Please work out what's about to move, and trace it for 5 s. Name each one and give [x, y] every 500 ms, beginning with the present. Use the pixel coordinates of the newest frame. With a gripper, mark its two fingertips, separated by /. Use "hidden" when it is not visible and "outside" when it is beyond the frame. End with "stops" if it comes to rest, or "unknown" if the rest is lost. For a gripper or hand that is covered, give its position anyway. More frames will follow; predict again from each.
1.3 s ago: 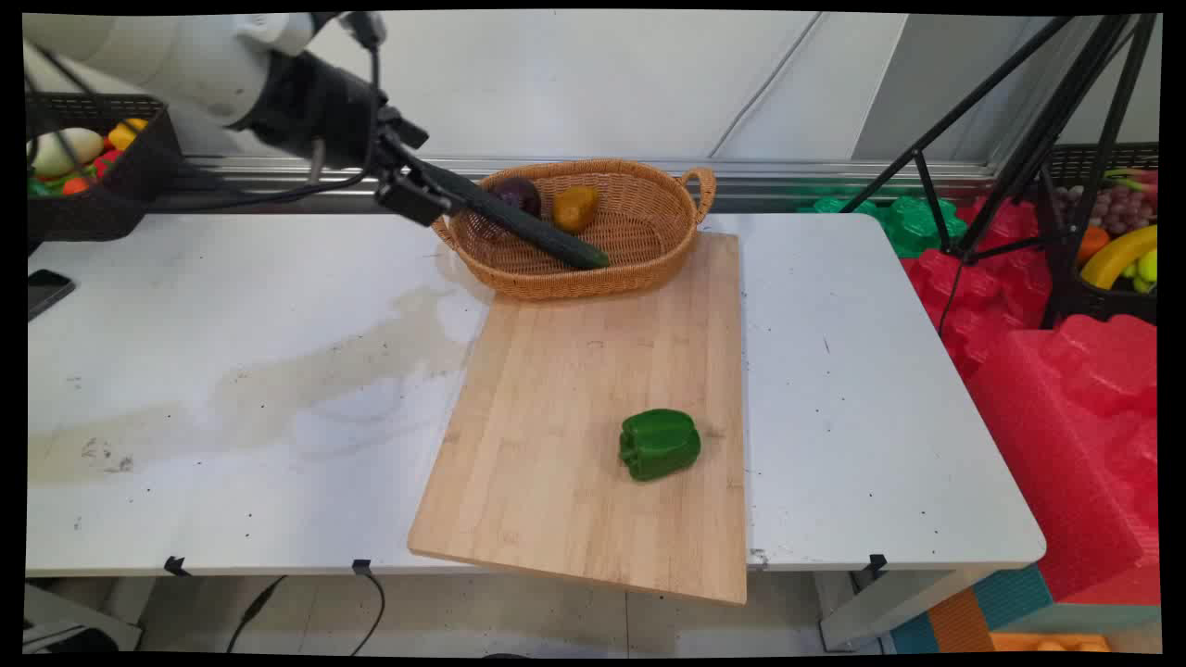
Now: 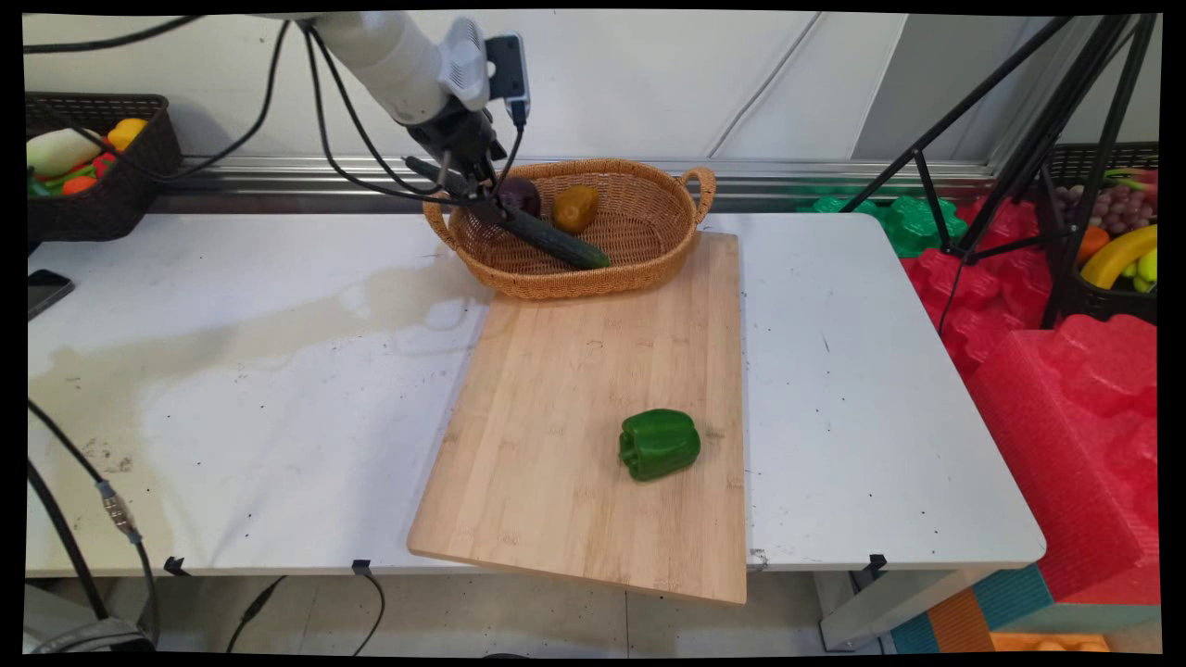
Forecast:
long green cucumber: [513, 219] [513, 219] [513, 220] [509, 222] [512, 206] [529, 159] [550, 168] [572, 209] [594, 250] [605, 282] [614, 312]
black robot gripper: [498, 226]/[510, 208] [501, 245]/[517, 213] [504, 254]/[525, 215] [505, 244]/[522, 219] [511, 230]/[523, 207] [524, 189]/[533, 166] [549, 194]/[553, 172] [581, 226]/[576, 204] [613, 259]/[599, 237] [630, 286]/[615, 264] [644, 313]/[629, 292]

